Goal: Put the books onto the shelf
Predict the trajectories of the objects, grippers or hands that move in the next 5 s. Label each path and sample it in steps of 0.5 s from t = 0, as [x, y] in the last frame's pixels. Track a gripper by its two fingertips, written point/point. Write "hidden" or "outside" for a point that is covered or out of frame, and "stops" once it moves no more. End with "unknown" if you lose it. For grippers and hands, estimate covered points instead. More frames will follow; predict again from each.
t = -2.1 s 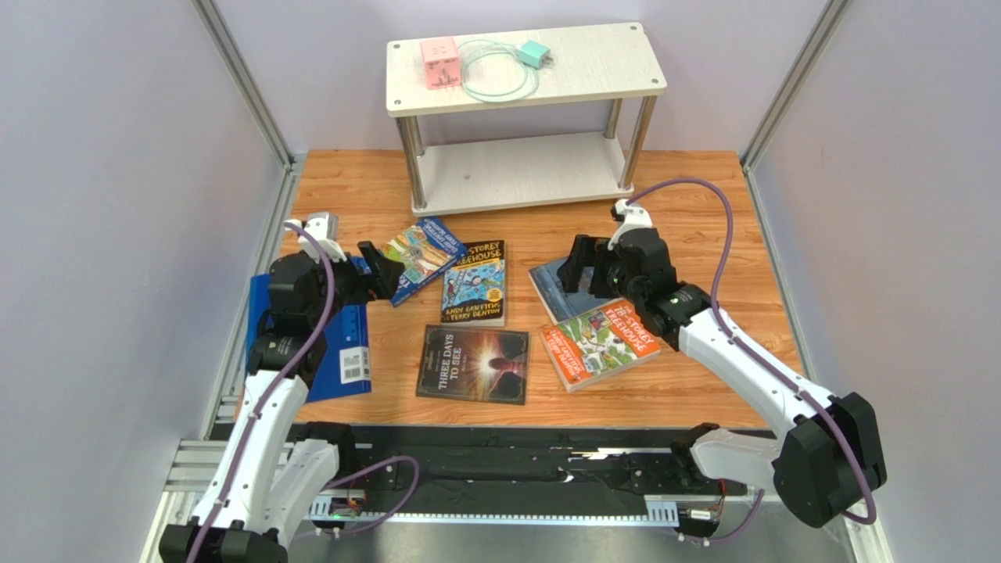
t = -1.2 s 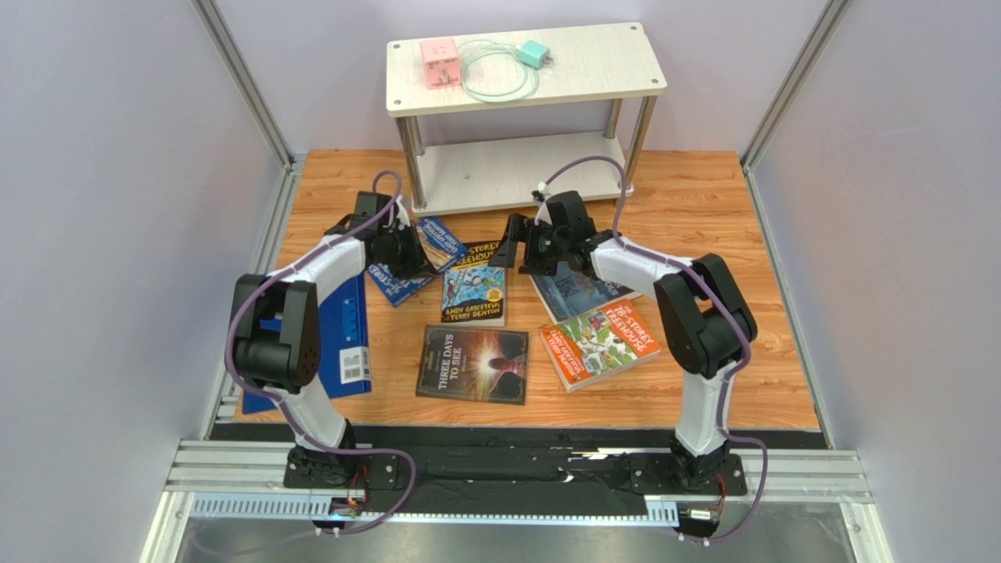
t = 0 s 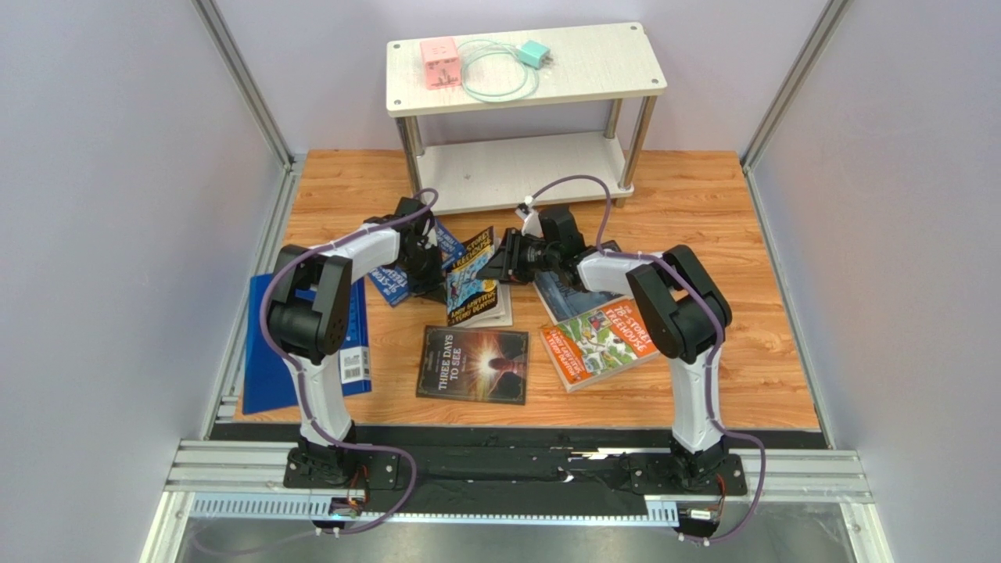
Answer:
black 169-Storey Treehouse book: [475, 278] [482, 281] [484, 243] [482, 233] [488, 236] [501, 234] [504, 216] [505, 210] [501, 214] [479, 213] [474, 193]
robot's left gripper: [449, 302]/[449, 302] [433, 293]/[455, 289] [444, 276]/[467, 272] [457, 252]/[475, 252] [469, 239]/[469, 239] [480, 231]/[481, 231] [483, 214]/[484, 214] [484, 207]/[485, 207] [480, 214]/[481, 214] [449, 225]/[465, 221] [375, 247]/[400, 242]
robot's right gripper: [477, 277]/[483, 280] [482, 284]/[483, 284] [488, 244]/[489, 244] [487, 253]/[488, 253] [486, 251]/[493, 253] [499, 273]/[518, 276] [514, 272]/[523, 279] [507, 266]/[512, 274] [510, 255]/[510, 256] [497, 249]/[498, 250] [486, 222]/[488, 224]

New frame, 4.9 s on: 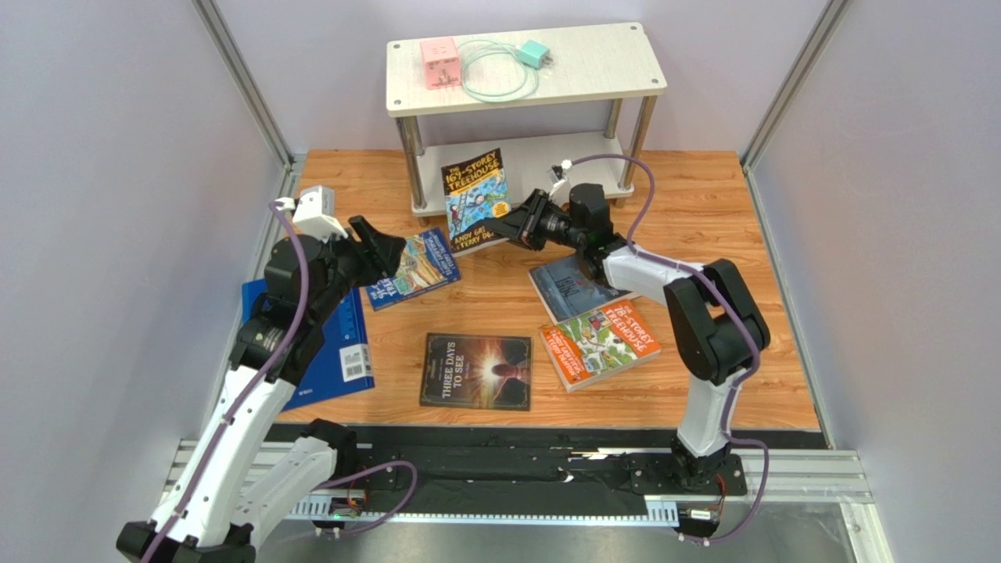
black 169-Storey Treehouse book: [477, 200] [458, 160] [460, 163] stops
robot's left gripper: [379, 244]/[403, 239] [370, 266]/[396, 262] [366, 265]/[393, 264] [371, 266]/[397, 266] [377, 271]/[403, 271] [405, 295]/[424, 293] [464, 312]/[464, 312] [522, 297]/[522, 297] [540, 307]/[540, 307] [546, 317]/[546, 317] [561, 332]/[561, 332]
robot's right gripper: [488, 228]/[490, 229] [470, 186]/[471, 188] [468, 187]/[471, 188] [465, 183]/[474, 189] [474, 180]/[501, 195] [515, 251]/[550, 261] [575, 304]/[610, 322] [600, 338]/[631, 365] [594, 346]/[620, 374] [593, 326]/[617, 350] [593, 329]/[615, 351]

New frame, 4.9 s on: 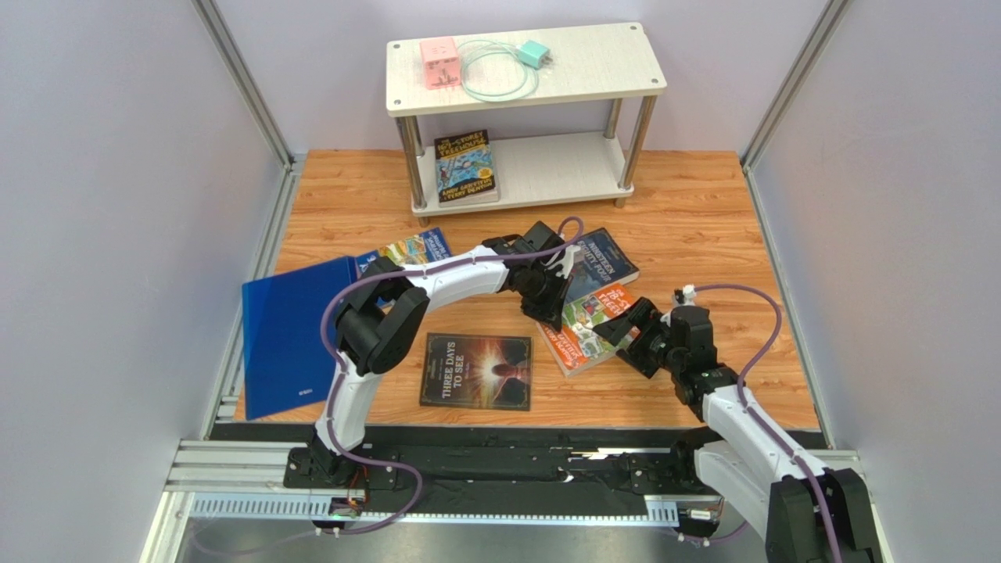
orange 78-Storey Treehouse book: [594, 328] [591, 325] [585, 325] [577, 326] [572, 317] [562, 310] [554, 276] [555, 264] [557, 269] [553, 262] [551, 254]
dark blue book: [585, 269] [582, 264] [571, 259] [552, 247] [551, 246] [549, 244] [541, 238] stops
robot's left gripper: [561, 331]/[561, 331] [534, 311]/[534, 311] [544, 319]/[544, 319] [541, 343]/[541, 343] [536, 342]/[537, 342] [499, 284]/[520, 289] [503, 299]/[526, 300] [524, 276]/[543, 276] [541, 261]/[546, 260] [520, 262]/[535, 262] [510, 273]/[529, 273]
robot's right gripper: [593, 329]/[615, 351] [591, 326]/[613, 347] [591, 319]/[611, 340] [589, 307]/[602, 320] [574, 303]/[576, 304] [565, 290]/[566, 290] [561, 260]/[562, 261] [564, 243]/[565, 244] [566, 245]/[566, 246] [562, 245]/[562, 246] [561, 237]/[562, 238]

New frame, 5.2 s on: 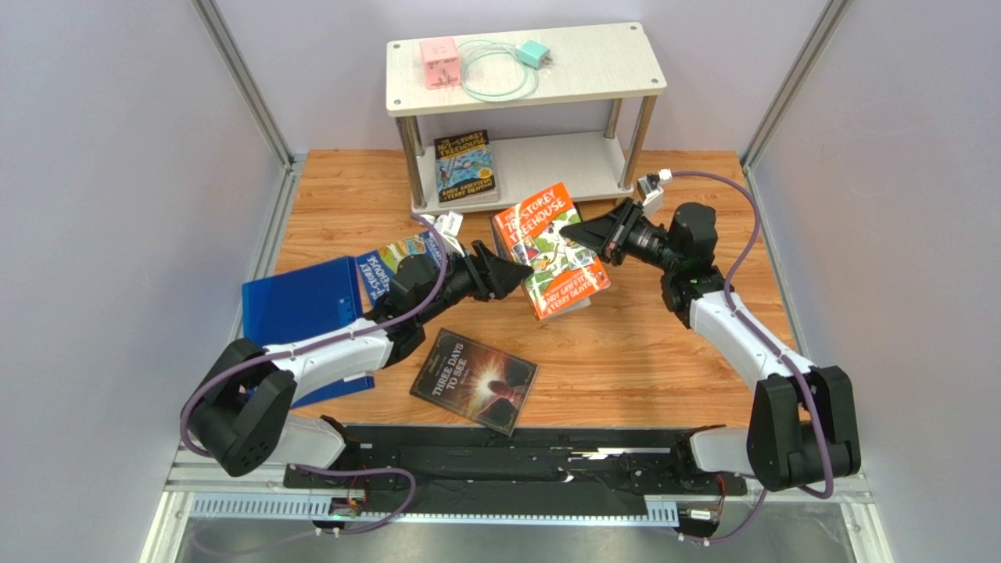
orange 78-Storey Treehouse book: [551, 252] [549, 255] [541, 261] [537, 235] [536, 232] [517, 231] [493, 200] [468, 161] [458, 157] stops
robot's left gripper: [514, 267]/[532, 268] [532, 258]/[545, 260] [532, 259]/[537, 259] [531, 233]/[535, 234] [530, 233]/[534, 234] [447, 215]/[469, 207] [357, 254]/[382, 243] [362, 273]/[386, 263] [356, 277]/[381, 269] [358, 279]/[383, 271] [366, 281]/[390, 275]
robot's right gripper: [561, 233]/[561, 233] [558, 236]/[558, 237] [557, 246]/[572, 260] [558, 265]/[570, 275] [555, 262]/[556, 266] [540, 256]/[541, 258] [514, 208]/[516, 210] [489, 181]/[491, 183] [477, 172]/[479, 175] [472, 169]/[483, 183] [474, 169]/[494, 189]

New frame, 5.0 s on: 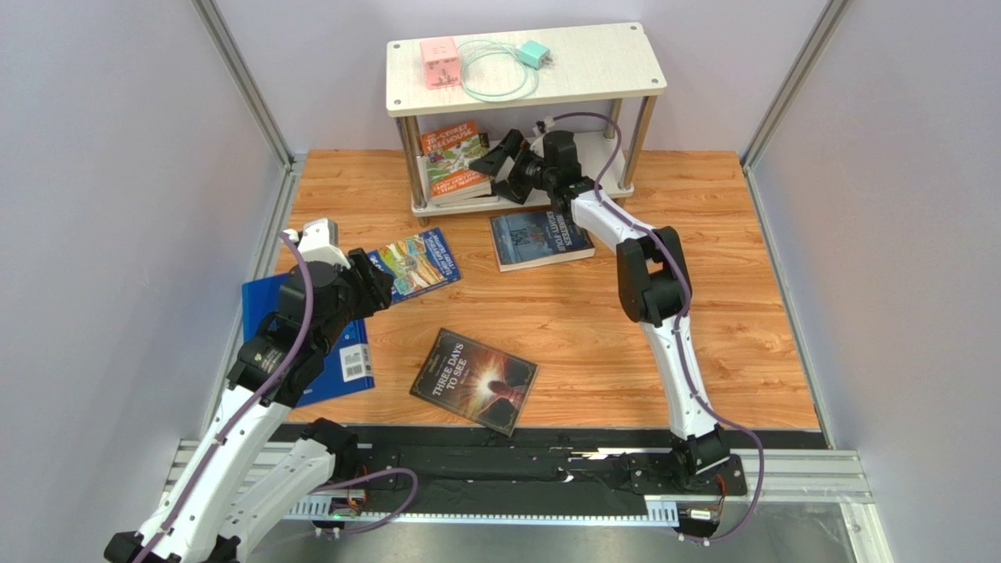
Three Days to See book: [474, 380] [474, 380] [474, 380] [473, 381] [472, 384] [470, 385] [467, 384] [462, 366] [471, 274] [466, 261] [469, 262]
robot's left gripper: [366, 281]/[390, 275] [395, 295]/[396, 295] [435, 367]/[435, 367] [447, 408]/[447, 408] [442, 417]/[442, 417] [437, 417]/[437, 417] [431, 402]/[431, 402] [415, 357]/[437, 352] [393, 317]/[423, 310] [418, 279]/[446, 275] [431, 253]/[453, 251]
robot's right gripper: [473, 167]/[492, 188] [498, 210]/[527, 226] [486, 300]/[516, 302] [479, 350]/[508, 348] [472, 360]/[497, 358] [475, 362]/[490, 362] [473, 366]/[486, 366] [476, 369]/[476, 369] [485, 274]/[485, 274] stops

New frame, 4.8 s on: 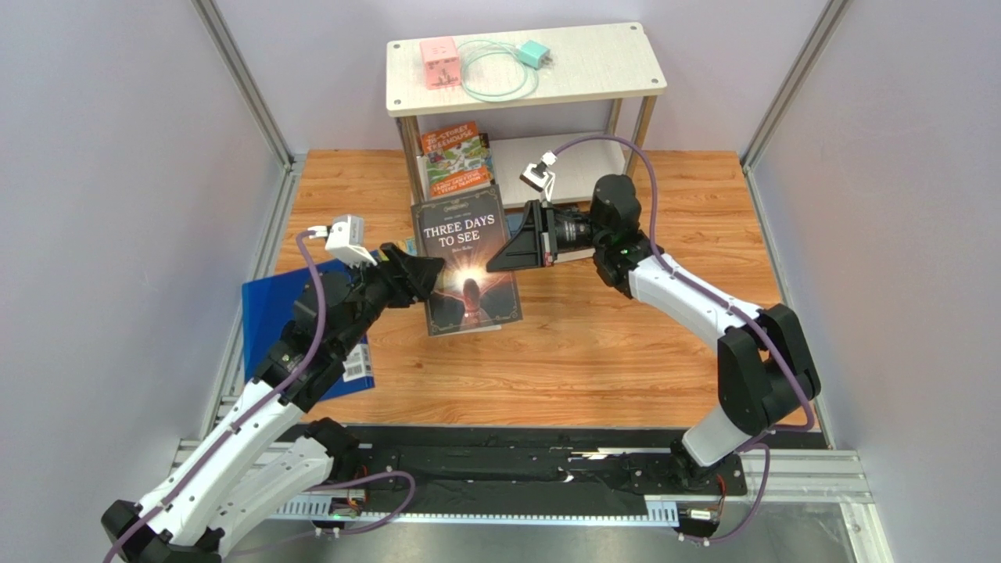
Three Days to See book: [468, 260] [471, 266] [471, 267] [486, 259] [496, 248] [495, 234] [481, 221] [478, 194] [468, 165] [449, 144] [458, 172]
pink power cube: [441, 63] [441, 63] [441, 63] [441, 63] [441, 63] [441, 63] [441, 63] [441, 63] [440, 60] [432, 44] [430, 47]
robot's left gripper: [417, 261]/[442, 258] [445, 243]/[445, 243] [456, 242]/[456, 242] [479, 231]/[479, 231] [481, 216]/[481, 216] [476, 205]/[476, 205] [422, 216]/[437, 211] [363, 269]/[378, 262] [376, 282]/[392, 276] [374, 291]/[403, 283] [375, 294]/[405, 287]
robot's right gripper: [486, 268]/[486, 268] [485, 272]/[485, 273] [490, 287]/[504, 286] [498, 287]/[506, 287] [497, 300]/[501, 301] [496, 299]/[497, 299] [491, 280]/[492, 280] [491, 251]/[492, 251] [476, 203]/[476, 203] [458, 182]/[458, 182] [471, 213]/[472, 214]

